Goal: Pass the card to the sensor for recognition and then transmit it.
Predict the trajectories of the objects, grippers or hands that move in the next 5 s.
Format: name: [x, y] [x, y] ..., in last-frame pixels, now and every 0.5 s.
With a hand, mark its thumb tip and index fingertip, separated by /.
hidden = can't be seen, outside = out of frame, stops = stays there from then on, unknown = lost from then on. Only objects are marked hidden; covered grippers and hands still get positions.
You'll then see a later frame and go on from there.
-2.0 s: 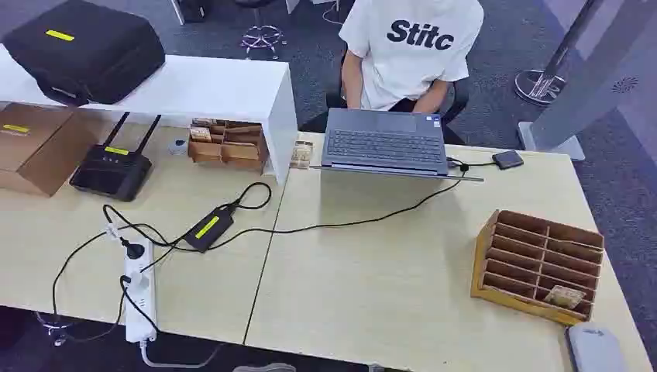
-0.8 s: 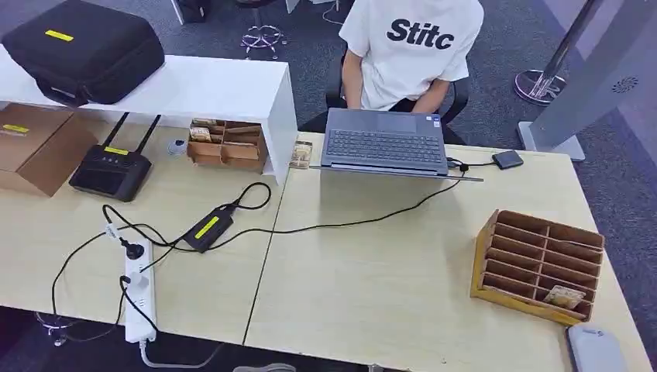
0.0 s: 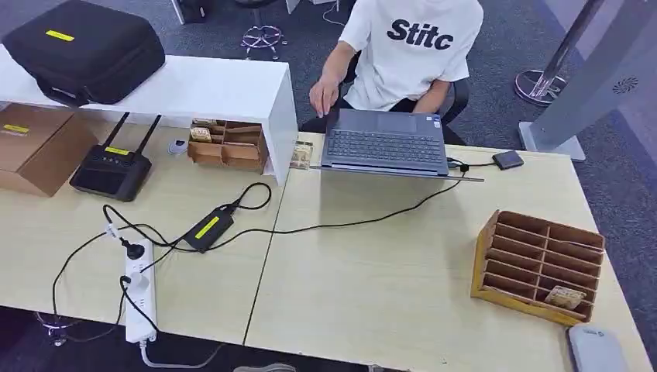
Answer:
yellow picture card: [302, 153] [302, 151] [303, 149] [310, 133] [366, 97] [468, 126] [474, 143] [476, 132] [474, 146] [444, 263] [438, 296]
hand (human) on the left: [327, 113]/[320, 116] [324, 122]/[314, 128] [321, 130]/[307, 140] [320, 121]/[309, 125] [366, 87]/[361, 88] [449, 115]/[462, 114] [459, 133]/[471, 136] [466, 129]/[477, 132] [463, 136]/[472, 136] [441, 138]/[450, 142] [455, 146]/[466, 151]
right hand (robot): outside outside [560, 207]/[642, 154] [517, 181]/[588, 113] [488, 150]/[521, 76] [477, 152]/[500, 88] [483, 147]/[497, 99] [491, 136]/[499, 111] [483, 142]/[489, 126] [605, 241]/[596, 210] [603, 254]/[617, 212]

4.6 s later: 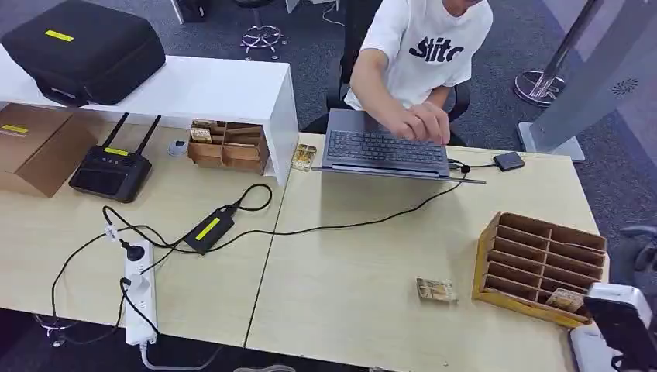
yellow picture card: [436, 291] [438, 297] [440, 303] stops
yellow picture card: hidden hidden hidden [525, 186] [514, 173] [503, 159] [514, 155] [585, 184] [652, 240] [654, 295] [630, 314]
hand (human) on the left: [435, 138]/[446, 143] [460, 148]/[472, 153] [484, 158]/[498, 163] [502, 165]/[517, 168] [492, 155]/[508, 152] [481, 146]/[499, 136] [439, 117]/[453, 104] [377, 87]/[379, 83] [365, 100]/[358, 106] [360, 110]/[353, 115] [357, 111]/[350, 116]
right hand (robot): [637, 265]/[623, 230] [595, 251]/[615, 207] [553, 237]/[608, 185] [517, 221]/[595, 165] [507, 195]/[562, 157] [497, 170]/[530, 149] [508, 157]/[528, 149] [533, 162]/[555, 156] outside outside [626, 321]/[649, 321]

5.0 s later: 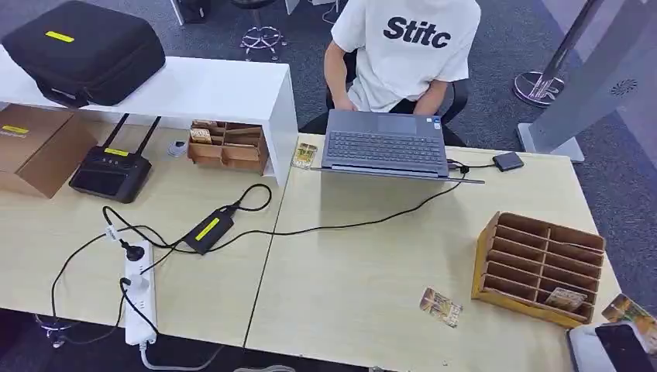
yellow picture card: [630, 314] [633, 333] [636, 352] [639, 370] [631, 369] [630, 368] [634, 347] [592, 278] [494, 188] [422, 131] [383, 114]
hand (human) on the left: [357, 111]/[350, 116] [357, 111]/[350, 116] [357, 111]/[350, 116] [357, 111]/[350, 116] [357, 111]/[350, 116] [357, 111]/[350, 116] [357, 111]/[350, 116] [380, 92]/[377, 99] [419, 104]/[406, 123] [416, 113]/[399, 136] [384, 102]/[374, 119]
right hand (robot): [626, 321]/[649, 321] outside outside outside outside outside outside [590, 286]/[613, 279] [492, 193]/[506, 177] [442, 143]/[441, 117] [436, 139]/[424, 103]

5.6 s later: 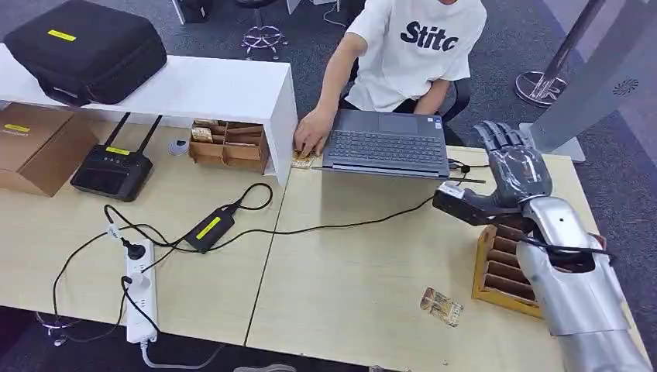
right hand (robot): [464, 191]/[477, 126] [500, 211]/[512, 146] [537, 230]/[547, 166] [552, 243]/[567, 179] [562, 254]/[583, 191] [570, 263]/[596, 200] [567, 259]/[592, 197] [565, 255]/[589, 193] [565, 251]/[589, 191] [570, 251]/[593, 197] [578, 241]/[588, 214]

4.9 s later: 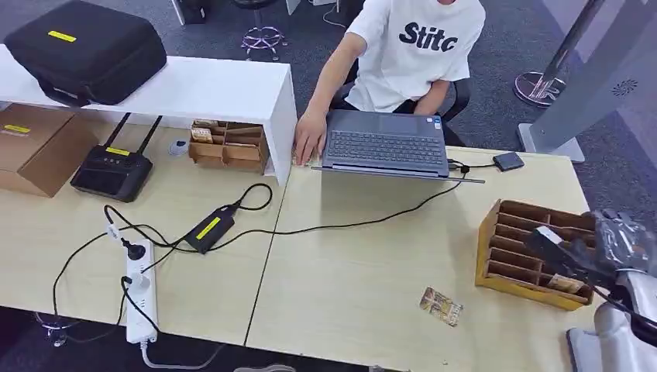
yellow picture card: hidden [577, 230] [573, 207] [569, 178] [508, 142] [451, 132] [433, 130] [355, 141] [305, 153] stops
wooden slotted organizer: [540, 255] [537, 263] [536, 264] [536, 264] [536, 264] [538, 264] [539, 264] [539, 264] [539, 264] [528, 268] [512, 272]
pale picture card: [566, 284] [562, 292] [562, 294] [562, 294] hidden hidden hidden [564, 296] [564, 296] [556, 298] [545, 302]
hand (human) on the left: [320, 153]/[305, 163] [319, 153]/[305, 163] [381, 138]/[368, 153] [459, 119]/[447, 139] [477, 132]/[476, 124] [445, 144]/[450, 126] [429, 140]/[432, 126] [364, 146]/[356, 141] [373, 126]/[368, 132] [446, 158]/[447, 173] [504, 242]/[509, 262]
right hand (robot): [577, 243]/[588, 214] [582, 237]/[587, 217] [582, 211]/[586, 194] [581, 180]/[584, 165] [517, 145]/[519, 127] [456, 137]/[455, 118] [439, 150]/[432, 120] [470, 191]/[486, 137] [571, 228]/[604, 193] outside outside

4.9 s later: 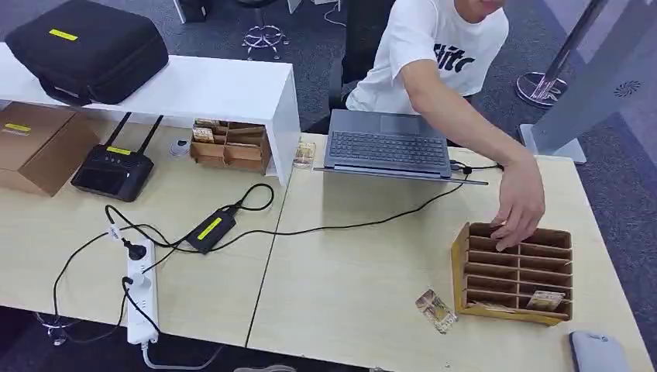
yellow picture card: [304, 154] [304, 154] [304, 154] [304, 154] [304, 154] [305, 152] [400, 115] [576, 226] hidden [528, 200] hidden
hand (human) on the left: [495, 223]/[499, 248] [532, 302]/[539, 309] [505, 278]/[510, 289] [380, 96]/[374, 104] [313, 157]/[297, 160] [315, 158]/[304, 157] [398, 106]/[407, 106] [563, 231]/[576, 231] [547, 235]/[557, 245] [536, 226]/[545, 237] [551, 238]/[564, 243]

